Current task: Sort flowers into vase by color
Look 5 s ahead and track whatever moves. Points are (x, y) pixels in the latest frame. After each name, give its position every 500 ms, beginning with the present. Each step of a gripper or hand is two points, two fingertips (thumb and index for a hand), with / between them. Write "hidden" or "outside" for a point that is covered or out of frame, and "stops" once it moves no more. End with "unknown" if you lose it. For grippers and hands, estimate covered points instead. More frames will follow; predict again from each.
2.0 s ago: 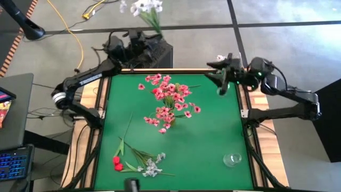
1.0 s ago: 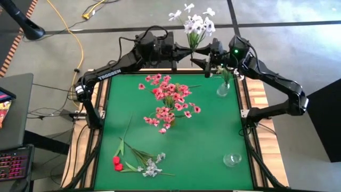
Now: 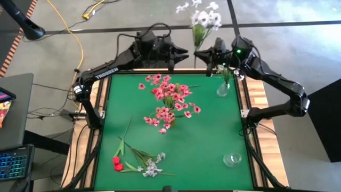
white flower bunch: (201, 26) (221, 40) (224, 63) (232, 65) (236, 62) (236, 63) (236, 63) (236, 62) (235, 64) (238, 65) (240, 65)
robot's left gripper: (187, 52)/(188, 55) (164, 36)/(167, 42) (160, 43)/(162, 47) (157, 47)/(157, 47) (155, 59)/(155, 59) (155, 66)/(155, 66) stops
robot's right gripper: (194, 53)/(194, 53) (212, 66)/(212, 66) (220, 89)/(220, 89) (226, 84)/(226, 84) (229, 80)/(230, 80) (228, 76)/(228, 76) (228, 74)/(229, 74) (228, 75)/(228, 74) (227, 77)/(228, 77) (229, 80)/(229, 80) (230, 81)/(230, 81)

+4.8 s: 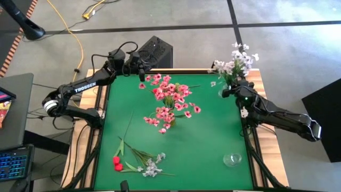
white flower bunch: (240, 65) (239, 66) (237, 68) (235, 71) (233, 73) stops
robot's left gripper: (155, 65)/(155, 65) (157, 67)/(157, 67) (157, 67)/(157, 67) (157, 67)/(157, 67) (157, 67)/(157, 67) (157, 68)/(157, 68) (157, 74)/(157, 74) (150, 102)/(150, 102) (134, 130)/(134, 130) (129, 140)/(128, 141) (129, 140)/(125, 145)
robot's right gripper: (230, 80)/(230, 80) (229, 82)/(229, 82) (228, 81)/(231, 80) (226, 82)/(233, 79) (226, 83)/(232, 80) (227, 89)/(233, 85) (229, 97)/(234, 93) (230, 114)/(234, 110) (228, 133)/(229, 129) (225, 151)/(226, 144) (222, 151)/(223, 145)

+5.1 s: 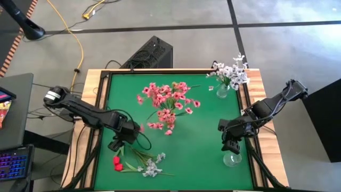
white flower bunch: (147, 161) (147, 161) (147, 161) (151, 163) (158, 147) (145, 140) (122, 112) (152, 104) (155, 116) stops
red tulip: (121, 144) (121, 144) (121, 144) (124, 145) (129, 140) (134, 138) stops
robot's left gripper: (129, 141)/(125, 146) (134, 144)/(130, 150) (133, 146)/(129, 151) (137, 148)/(137, 148) (139, 141)/(139, 141) (131, 132)/(131, 132) (105, 105)/(105, 105) (122, 79)/(122, 79) (137, 72)/(137, 72) (122, 121)/(122, 121) (130, 141)/(130, 141)
robot's right gripper: (222, 151)/(223, 145) (222, 150)/(223, 144) (221, 150)/(222, 143) (221, 150)/(222, 143) (221, 146)/(222, 140) (221, 143)/(222, 137) (218, 141)/(218, 136) (209, 120)/(203, 112) stops

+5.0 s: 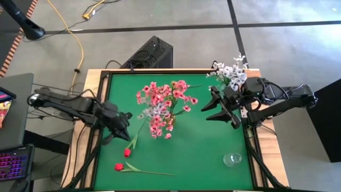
white flower bunch: (155, 115) (155, 115) (155, 115) (155, 115) (155, 116) (137, 113) (114, 100) (91, 86) (68, 71) (99, 53) (142, 34)
robot's left gripper: (130, 141)/(130, 141) (144, 132)/(144, 133) (152, 130)/(152, 137) (160, 134)/(159, 142) (158, 141)/(158, 141) (148, 135)/(148, 135) (134, 121)/(134, 121) (113, 102)/(113, 102) (113, 77)/(113, 77) (142, 61)/(142, 61) (165, 52)/(165, 52)
robot's right gripper: (207, 119)/(202, 111) (207, 119)/(202, 111) (206, 119)/(202, 111) (207, 119)/(202, 112) (208, 121)/(202, 114) (208, 121)/(203, 114) (208, 121)/(203, 114) (208, 121)/(203, 114) (208, 117)/(202, 110) (198, 94)/(195, 86) (186, 64)/(187, 55)

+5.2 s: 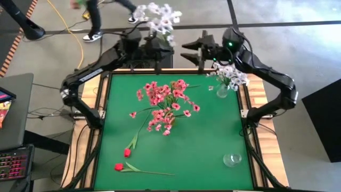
white flower bunch: (159, 27) (167, 26) (168, 27) (171, 27) (195, 33) (217, 47) (216, 84) (229, 86) (224, 88) (219, 91) (224, 95)
human hand: (72, 6)/(76, 8) (3, 18)/(7, 19) (4, 36)/(3, 41) outside outside outside outside outside outside outside outside
robot's left gripper: (173, 52)/(173, 52) (178, 53)/(178, 53) (178, 55)/(178, 55) (177, 51)/(178, 55) (161, 42)/(162, 50) (146, 45)/(147, 50) (139, 51)/(139, 51) stops
robot's right gripper: (181, 55)/(182, 47) (174, 52)/(175, 45) (172, 52)/(173, 48) (173, 51)/(173, 50) (194, 47)/(194, 46) (214, 72)/(213, 71) (223, 104)/(223, 104) (224, 107)/(224, 106) (220, 107)/(220, 107) (221, 97)/(222, 96) (221, 105)/(221, 104)

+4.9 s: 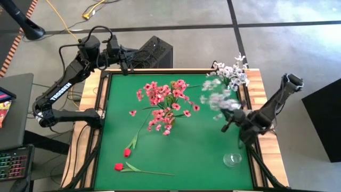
white flower bunch: (219, 102) (246, 68) (272, 41) (281, 39) (273, 45) (274, 46) (278, 45) (283, 48) (280, 51) (274, 52) (261, 50)
robot's left gripper: (138, 51)/(138, 51) (138, 55)/(138, 55) (138, 56)/(138, 56) (142, 53)/(142, 53) (142, 55)/(142, 55) (142, 57)/(142, 57) (142, 58)/(142, 58) (142, 58)/(142, 58) (142, 60)/(142, 60) (143, 62)/(143, 62) (143, 63)/(143, 63)
robot's right gripper: (218, 106)/(219, 105) (232, 85)/(233, 84) (253, 55)/(254, 55) (252, 59)/(252, 59) (250, 59)/(251, 59) (247, 63)/(248, 63) (254, 51)/(255, 51) (252, 61)/(253, 61) (257, 61)/(257, 61) (256, 67)/(256, 68) (247, 69)/(247, 69)

